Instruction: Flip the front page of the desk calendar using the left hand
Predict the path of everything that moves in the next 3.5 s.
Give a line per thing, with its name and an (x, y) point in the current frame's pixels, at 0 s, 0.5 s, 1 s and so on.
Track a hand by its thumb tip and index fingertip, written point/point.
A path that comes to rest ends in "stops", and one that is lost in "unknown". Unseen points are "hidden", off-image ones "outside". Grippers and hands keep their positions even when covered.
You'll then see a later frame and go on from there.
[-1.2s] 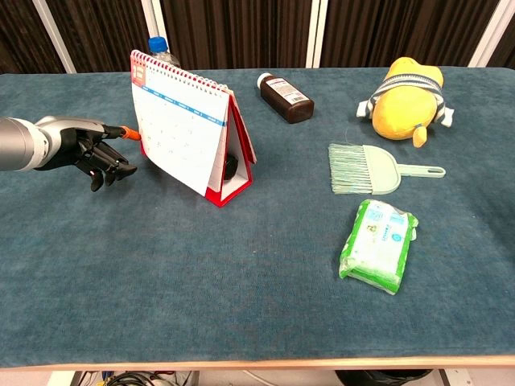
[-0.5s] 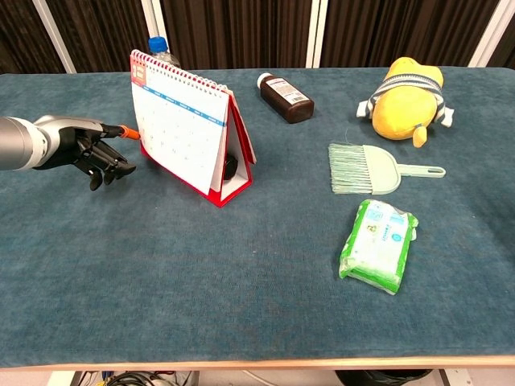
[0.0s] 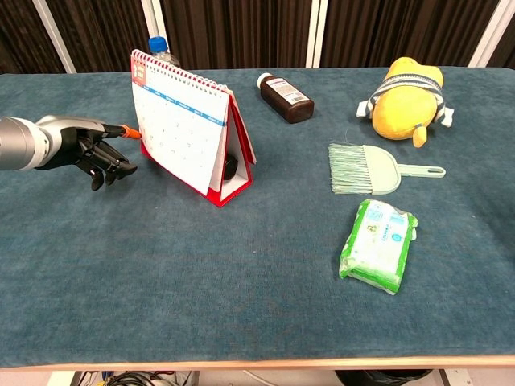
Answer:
white calendar page: (179, 125) (174, 121) (165, 104) (178, 67) (204, 32) (207, 57) (213, 93) (213, 93)
left robot hand: (137, 167)/(141, 136) (143, 173)/(150, 139) (149, 172)/(161, 135) (151, 133)/(176, 91) (156, 74)/(196, 21) (164, 78)/(208, 18) (147, 105)/(186, 32) (93, 91)/(125, 0)

